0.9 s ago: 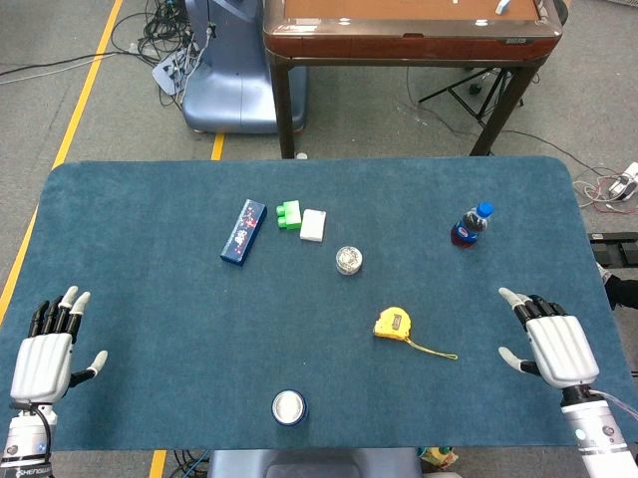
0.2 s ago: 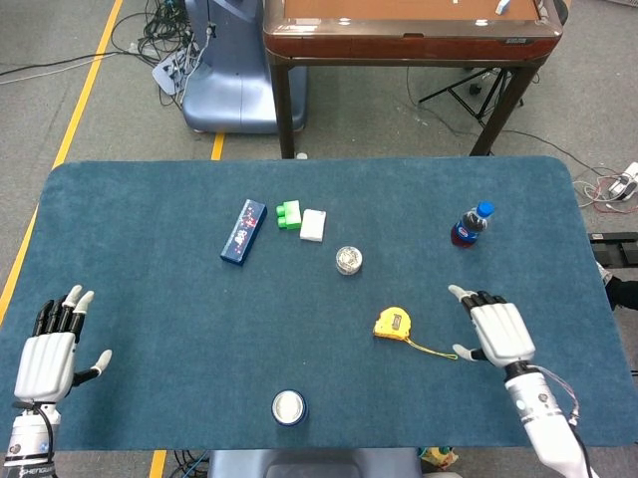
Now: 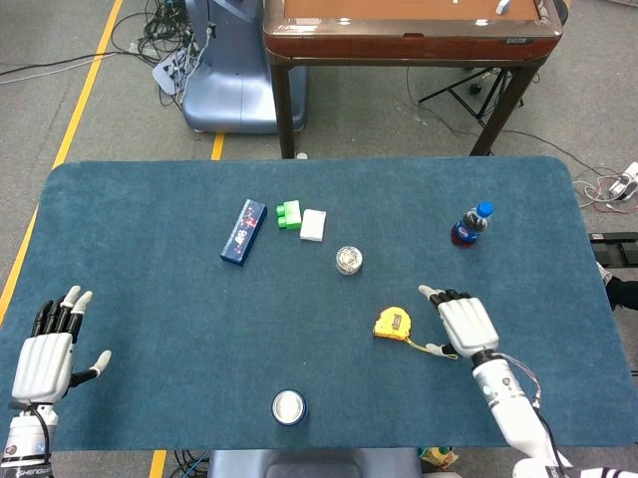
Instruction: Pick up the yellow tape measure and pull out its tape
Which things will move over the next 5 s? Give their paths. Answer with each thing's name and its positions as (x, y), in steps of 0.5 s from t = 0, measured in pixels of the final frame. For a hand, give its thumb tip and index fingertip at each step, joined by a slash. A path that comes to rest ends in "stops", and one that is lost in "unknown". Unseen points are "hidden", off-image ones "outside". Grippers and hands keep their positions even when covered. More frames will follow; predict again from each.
yellow tape measure: (393, 324) (393, 324) (392, 324) (393, 326) (395, 327) (378, 314) (325, 290) (291, 280) (275, 280) (266, 280) (259, 282)
left robot hand: (108, 353)/(90, 294) (103, 355)/(82, 295) (102, 356)/(82, 297) (104, 356)/(84, 296) (106, 355)/(86, 295) (119, 339)/(101, 279) (169, 303)/(152, 244) (205, 293)/(191, 235) (228, 293)/(213, 237) (236, 293)/(220, 238) (239, 292)/(223, 237)
right robot hand: (428, 347)/(421, 288) (399, 342)/(389, 288) (391, 343)/(382, 296) (392, 344)/(384, 303) (394, 344)/(388, 307) (377, 331)/(371, 293) (324, 308)/(318, 268) (291, 297)/(287, 257) (275, 297)/(273, 257) (265, 296)/(264, 258) (257, 297)/(257, 259)

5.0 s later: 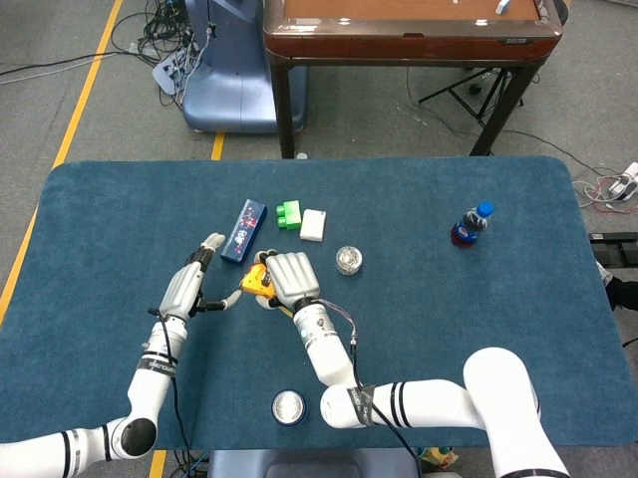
yellow tape measure: (259, 282) (257, 282) (256, 282) (256, 283) (258, 285) (259, 286) (262, 286) (264, 284) (267, 283) (286, 284) (334, 292)
left robot hand: (239, 292)/(223, 237) (240, 292)/(225, 237) (241, 292)/(225, 237) (237, 290)/(219, 235) (228, 285)/(208, 233) (223, 283)/(202, 232) (220, 280)/(212, 249) (217, 277)/(218, 266) (215, 277)/(217, 273) (201, 281)/(203, 277) (196, 285)/(198, 281)
right robot hand: (257, 297)/(257, 259) (255, 297)/(254, 260) (253, 298)/(253, 260) (254, 300)/(254, 261) (257, 301)/(256, 262) (259, 302)/(258, 263) (262, 302)/(261, 264) (264, 300)/(263, 262) (268, 299)/(266, 261) (287, 300)/(283, 263) (335, 309)/(329, 270)

